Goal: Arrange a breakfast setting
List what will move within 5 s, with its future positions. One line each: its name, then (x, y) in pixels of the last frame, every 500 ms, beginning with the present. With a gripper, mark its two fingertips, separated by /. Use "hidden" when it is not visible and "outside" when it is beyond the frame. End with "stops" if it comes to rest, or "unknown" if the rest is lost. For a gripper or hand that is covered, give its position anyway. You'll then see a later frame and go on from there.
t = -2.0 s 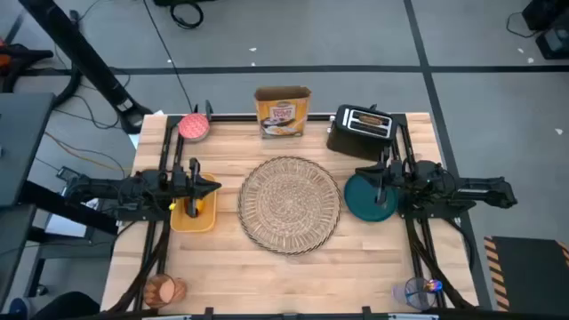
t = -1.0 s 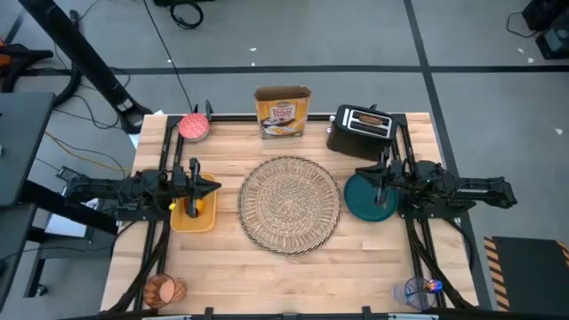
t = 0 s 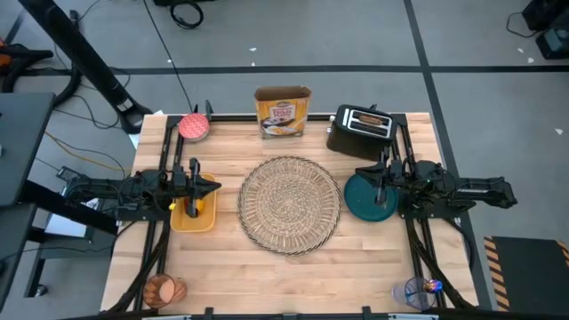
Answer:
red patterned bowl: (194, 127) (194, 127) (194, 127) (194, 127) (194, 127) (194, 127) (194, 127) (194, 127) hidden (233, 149) (278, 188)
robot's left gripper: (221, 186)/(221, 186) (217, 179)/(217, 180) (223, 143)/(224, 144) (203, 136)/(213, 139) (200, 132)/(209, 135) (198, 132)/(207, 135) (202, 136)/(208, 139) (204, 138)/(204, 139) (214, 144)/(215, 144) (242, 166)/(243, 166) (280, 208)/(280, 209)

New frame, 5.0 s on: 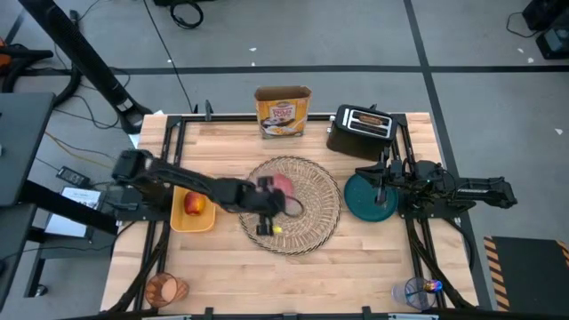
red patterned bowl: (278, 188) (286, 194) stops
yellow cereal box: (283, 112) (283, 112) (283, 112) (283, 112) (283, 112) (283, 112) (283, 112) (283, 112) (283, 110) (288, 125) (295, 145)
robot's left gripper: (280, 208)/(280, 209) (286, 213)/(286, 214) (287, 212)/(287, 216) (286, 214)/(286, 218) (289, 208)/(289, 212) (285, 190)/(286, 195) (283, 193)/(283, 197) (280, 185)/(281, 189) (264, 153)/(267, 161) (255, 148)/(259, 158) (255, 147)/(261, 162)
robot's right gripper: (355, 170)/(355, 169) (355, 170)/(355, 169) (355, 170)/(355, 169) (355, 170)/(355, 169) (361, 163)/(361, 161) (334, 153)/(335, 151) (301, 119)/(306, 105) (296, 103)/(298, 92) (293, 106)/(294, 100) (298, 104)/(298, 104) (313, 134)/(313, 134)

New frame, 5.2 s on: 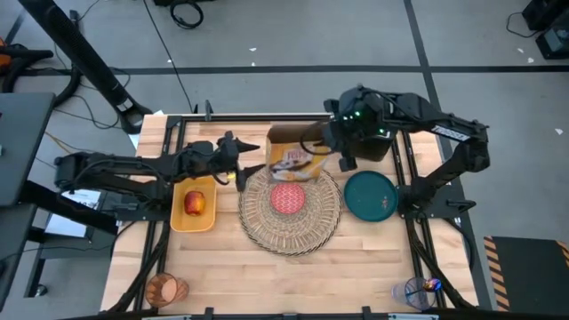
yellow cereal box: (297, 153) (299, 158) (300, 160) (300, 159) (298, 160) (296, 161) (290, 155) (270, 135) (263, 127) (263, 129) (259, 132)
robot's left gripper: (261, 147)/(266, 165) (269, 161)/(269, 181) (269, 155)/(270, 174) (276, 159)/(276, 179) (282, 156)/(284, 175) (287, 158)/(287, 163) (282, 155)/(282, 156) (252, 134)/(252, 135) (248, 131)/(248, 132) (252, 135)/(252, 136) (249, 142)/(249, 143)
robot's right gripper: (314, 146)/(314, 146) (316, 153)/(316, 153) (316, 154)/(316, 154) (317, 148)/(317, 148) (312, 149)/(312, 149) (315, 152)/(315, 152) (333, 147)/(332, 135) (337, 146)/(339, 135) (310, 165)/(311, 150) (289, 171)/(289, 144) (287, 158)/(289, 134)

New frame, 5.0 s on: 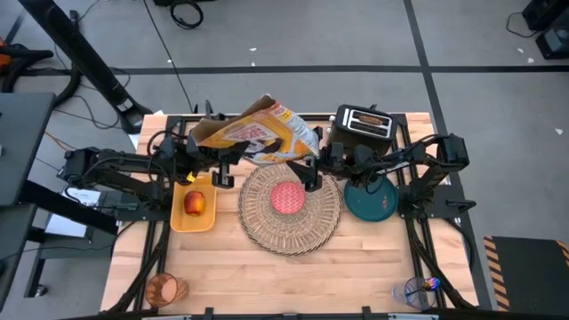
yellow cereal box: (259, 132) (266, 135) (271, 135) (281, 140) (298, 149) (315, 158) (332, 168) (340, 177) (336, 182) (334, 181) (328, 183)
robot's left gripper: (249, 142)/(249, 143) (254, 144)/(254, 145) (262, 142)/(262, 143) (265, 144)/(265, 152) (266, 153)/(265, 173) (271, 191)/(267, 208) (280, 194)/(278, 210) (280, 189)/(280, 205) stops
robot's right gripper: (287, 158)/(289, 134) (294, 165)/(293, 138) (293, 159)/(293, 138) (295, 158)/(294, 139) (317, 158)/(317, 140) (345, 177)/(343, 160) (368, 180)/(367, 165) (362, 187)/(361, 172) (356, 189)/(356, 175) (356, 189)/(356, 174) (353, 188)/(352, 172)

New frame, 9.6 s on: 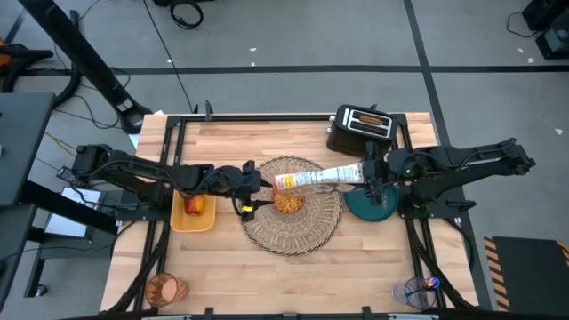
yellow cereal box: (320, 180) (323, 181) (327, 182) (329, 182) (330, 180) (325, 185) (324, 187) (333, 183) (338, 178) (350, 167) (349, 158)
robot's left gripper: (273, 187)/(273, 203) (273, 188)/(273, 203) (274, 187)/(274, 202) (275, 186)/(275, 202) (276, 186)/(276, 201) (273, 185)/(273, 202) (272, 191)/(270, 209) (263, 192)/(260, 211) (261, 188)/(260, 206) (264, 177)/(263, 195) (285, 161)/(285, 183)
robot's right gripper: (345, 184)/(345, 171) (351, 186)/(350, 173) (351, 183)/(351, 171) (359, 184)/(358, 172) (355, 182)/(355, 170) (354, 187)/(352, 176) (350, 188)/(348, 175) (353, 186)/(352, 174) (361, 182)/(360, 171) (374, 178)/(372, 166) (369, 169)/(369, 157)

